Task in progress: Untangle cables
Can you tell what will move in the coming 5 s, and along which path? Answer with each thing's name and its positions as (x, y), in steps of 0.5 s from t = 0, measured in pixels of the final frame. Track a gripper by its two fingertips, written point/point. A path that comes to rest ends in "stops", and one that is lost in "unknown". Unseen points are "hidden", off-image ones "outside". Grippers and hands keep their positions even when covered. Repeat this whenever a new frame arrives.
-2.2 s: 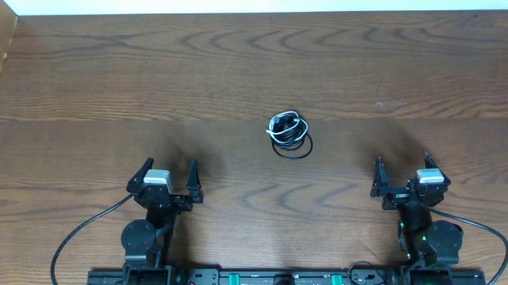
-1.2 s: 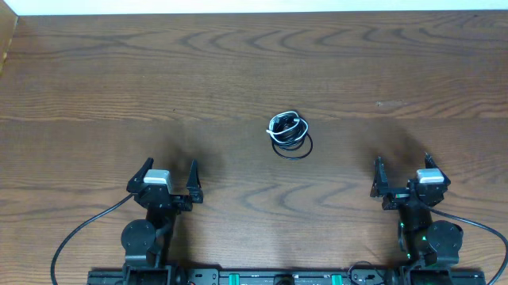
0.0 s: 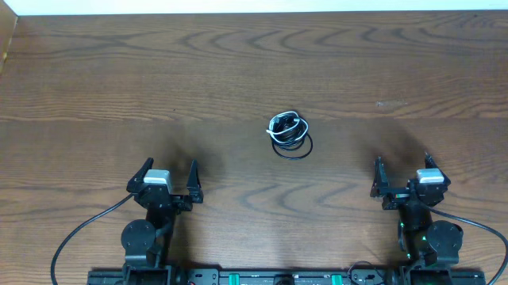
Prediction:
robot's left gripper: (154, 159)/(195, 162) (154, 159)/(195, 162) (162, 157)/(202, 162) (181, 151)/(217, 174) (172, 162)/(211, 156) (184, 167)/(219, 150) (183, 175)/(217, 156) stops
robot's right gripper: (379, 160)/(424, 157) (379, 160)/(424, 157) (379, 160)/(424, 157) (379, 160)/(424, 157) (379, 160)/(424, 157) (379, 160)/(425, 157) (361, 164)/(399, 153) (383, 179)/(426, 146) (367, 149)/(402, 138) (338, 141)/(360, 143) (296, 131)/(318, 134)

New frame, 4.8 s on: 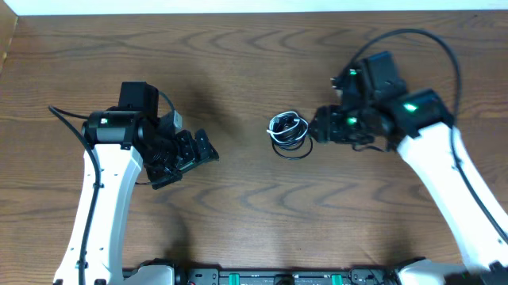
black USB cable: (291, 138) (291, 138) (291, 138) (291, 138) (291, 138) (291, 137) (290, 135) (298, 135) (299, 144) (297, 72) (289, 113)
coiled white cable: (287, 127) (287, 127) (287, 127) (287, 127) (287, 127) (286, 127) (281, 127) (289, 126) (291, 132) (292, 70) (295, 116)
coiled black cable: (289, 131) (289, 131) (289, 131) (289, 131) (289, 131) (288, 131) (286, 131) (295, 133) (296, 140) (295, 76) (298, 120)
robot's right gripper: (309, 129)/(332, 131) (283, 130)/(301, 134) (281, 123)/(297, 127) (279, 125)/(295, 128) (280, 128)/(294, 132) (278, 125)/(292, 130) (286, 126)/(287, 126) (293, 102)/(293, 102) (298, 102)/(298, 102) (306, 42)/(306, 42) (300, 84)/(300, 84)

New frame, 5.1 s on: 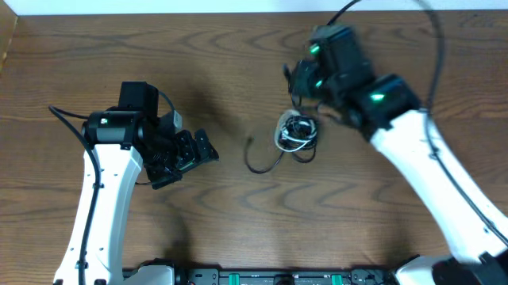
black USB cable: (287, 128) (291, 106) (315, 54) (304, 48) (293, 43) (344, 16) (375, 118) (355, 134) (299, 151) (279, 165) (275, 169)
coiled white cable: (295, 131) (289, 113) (297, 78) (266, 68) (236, 57) (226, 64) (232, 69) (237, 56) (237, 51) stops
coiled black cable: (299, 135) (293, 117) (298, 83) (267, 76) (235, 69) (213, 68) (221, 62) (228, 54) stops
robot's right gripper: (300, 72)/(300, 72) (322, 69)/(322, 69) outside (308, 22)/(308, 22) outside outside outside (401, 24)/(401, 24) (326, 57)/(326, 57) (293, 69)/(313, 68) (321, 77)/(368, 74)

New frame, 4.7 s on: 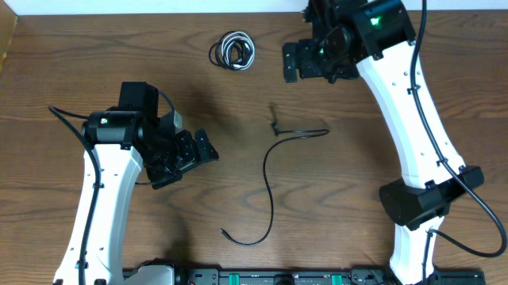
black USB cable: (275, 170) (275, 168) (275, 168) (272, 167) (257, 163) (242, 158) (253, 170) (252, 177) (251, 180) (248, 180) (246, 180)
robot's left gripper: (182, 176)/(217, 157) (182, 172)/(217, 154) (170, 174)/(207, 157) (169, 176)/(206, 158) (169, 175)/(206, 157) (207, 177)/(235, 154) (230, 155)/(245, 132) (216, 131)/(224, 108) (182, 146)/(201, 118) (195, 132)/(208, 112) (211, 131)/(225, 122)
robot's right gripper: (288, 72)/(332, 69) (308, 89)/(350, 82) (258, 127)/(280, 118) (259, 141)/(275, 136) (262, 133)/(262, 133) (251, 109)/(251, 109) (253, 119)/(253, 119) (237, 132)/(237, 132) (236, 141)/(236, 141) (244, 134)/(244, 134) (236, 139)/(236, 139)

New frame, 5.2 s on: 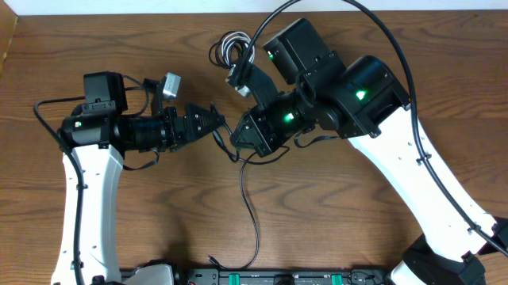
black USB cable: (245, 180) (256, 193) (261, 198) (261, 198) (261, 198) (261, 198) (261, 198) (260, 198) (260, 199) (274, 190) (279, 136)
robot's left gripper: (205, 130)/(223, 120) (175, 144)/(202, 123) (183, 162)/(214, 144) (195, 164)/(230, 151) (260, 167)/(295, 166) (288, 172)/(320, 176) (298, 168)/(328, 175) (305, 173)/(319, 175) (309, 175)/(316, 176) (319, 164)/(320, 164) (278, 101)/(280, 102)
robot's right gripper: (233, 141)/(233, 141) (233, 149)/(233, 149) (253, 132)/(297, 115) (328, 108)/(376, 107) (363, 103)/(409, 110) (377, 101)/(423, 111) (377, 103)/(424, 114) (374, 104)/(420, 114) stops

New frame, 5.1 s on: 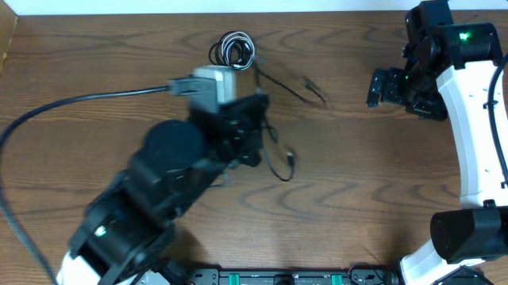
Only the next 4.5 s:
black USB cable: (279, 123) (200, 107) (199, 103) (173, 123) (134, 139) (95, 154) (80, 160) stops
robot's left gripper: (261, 96)/(263, 97) (214, 56)/(216, 55) (245, 37)/(246, 36) (126, 72)/(127, 71) (50, 121)/(51, 119) outside (15, 177)/(25, 141) (118, 162)/(131, 136) (127, 195)/(146, 162) (116, 206)/(130, 172)
robot's right gripper: (373, 102)/(418, 113) (369, 102)/(413, 114) (360, 102)/(405, 114) (356, 98)/(399, 109) (356, 99)/(399, 109) (355, 98)/(399, 109) (355, 96)/(399, 107) (334, 98)/(378, 104) (328, 104)/(372, 109) (323, 105)/(367, 109)

